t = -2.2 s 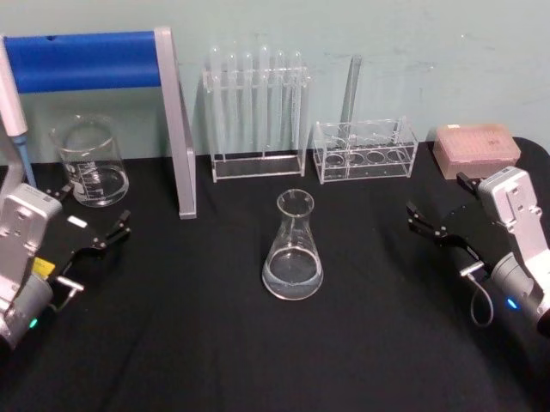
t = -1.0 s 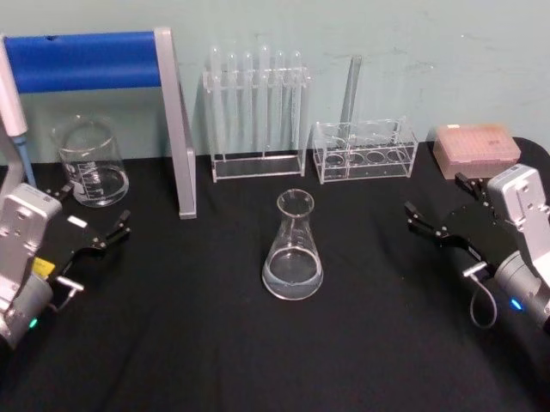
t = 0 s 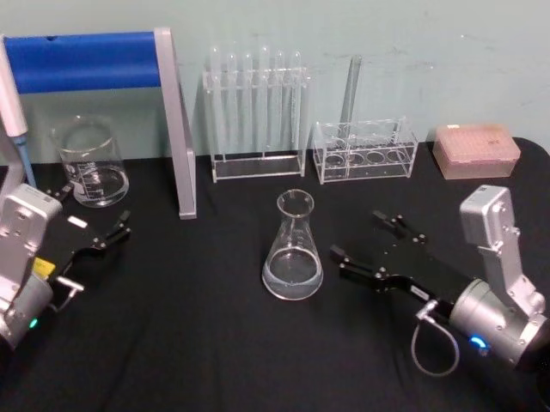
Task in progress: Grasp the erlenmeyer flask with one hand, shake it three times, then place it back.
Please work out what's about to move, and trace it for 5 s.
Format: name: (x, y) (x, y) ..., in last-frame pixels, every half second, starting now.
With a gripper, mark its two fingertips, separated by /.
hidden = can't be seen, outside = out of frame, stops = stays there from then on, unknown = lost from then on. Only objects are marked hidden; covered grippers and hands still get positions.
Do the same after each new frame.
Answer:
glass erlenmeyer flask: (293, 249) (293, 249) (293, 249) (293, 249) (293, 249) (293, 249) (296, 246) (300, 236) (307, 219) (310, 209) (309, 209)
robot's right gripper: (335, 249)/(375, 216) (299, 249)/(338, 213) (277, 235)/(316, 200) (269, 224)/(309, 191) (268, 225)/(307, 192) (272, 220)/(302, 195) (278, 215)/(297, 200) (288, 192)/(307, 177) (297, 173)/(317, 158) stops

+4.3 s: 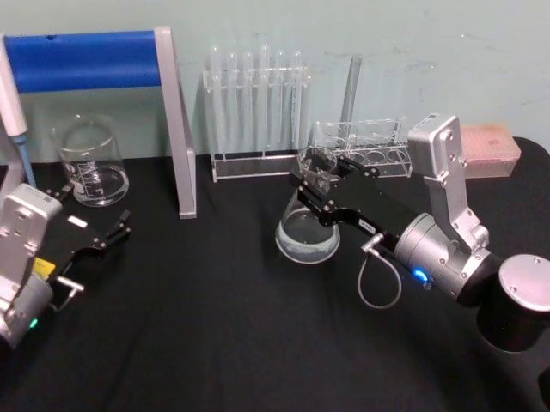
glass erlenmeyer flask: (310, 209) (310, 209) (309, 209) (308, 209) (307, 210) (307, 211) (307, 212) (299, 219) (263, 255) (239, 285) (272, 242)
robot's right gripper: (297, 172)/(317, 157) (297, 171)/(317, 156) (296, 170)/(317, 156) (295, 171)/(316, 157) (295, 172)/(315, 158) (295, 173)/(315, 158) (295, 174)/(315, 160) (294, 175)/(314, 160) (248, 211)/(267, 192) (215, 255)/(232, 231) (245, 213)/(264, 194)

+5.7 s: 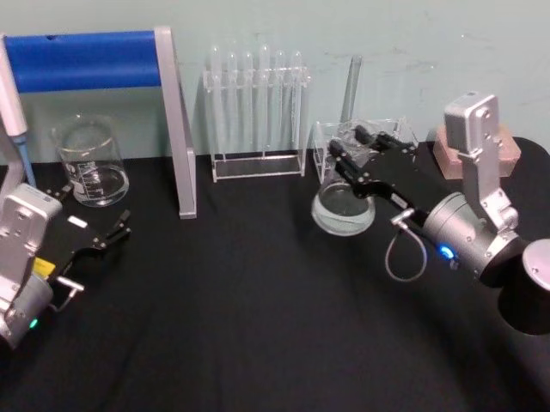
glass erlenmeyer flask: (346, 183) (314, 208) (281, 233) (286, 229) (315, 205) (350, 183) (344, 187) (301, 218) (264, 246) (285, 226) (339, 185)
robot's right gripper: (339, 143)/(360, 131) (338, 145)/(359, 133) (273, 186)/(293, 169) (240, 220)/(258, 199) (284, 178)/(303, 162) (343, 143)/(364, 131) (339, 145)/(361, 133) (277, 182)/(296, 166) (241, 215)/(260, 195) (270, 186)/(289, 169) (337, 142)/(358, 130)

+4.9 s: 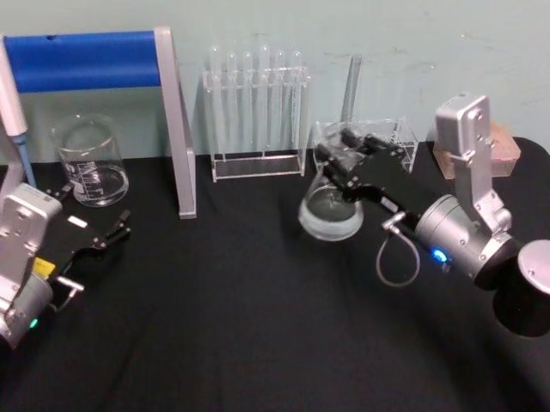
glass erlenmeyer flask: (334, 187) (356, 177) (341, 185) (309, 205) (303, 219) (296, 242) (295, 251) (294, 260) stops
robot's right gripper: (327, 146)/(348, 133) (362, 131)/(384, 120) (330, 147)/(351, 134) (296, 166)/(316, 151) (290, 181)/(310, 166) (282, 209)/(300, 193) (279, 222)/(297, 207) (280, 228)/(298, 213) (280, 229)/(299, 213) (272, 237)/(307, 207) (281, 250)/(318, 214)

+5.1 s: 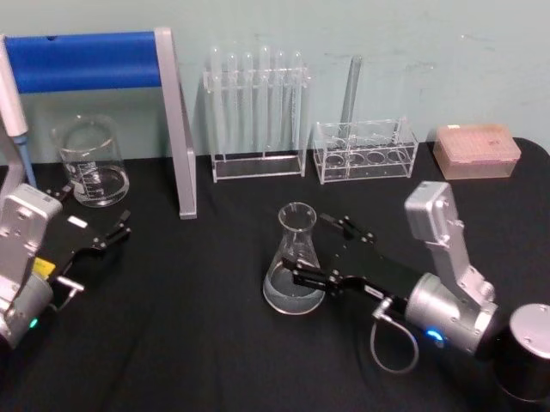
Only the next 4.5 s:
robot's right gripper: (288, 257)/(325, 220) (339, 260)/(376, 223) (385, 185)/(435, 162) (373, 185)/(422, 161) stops

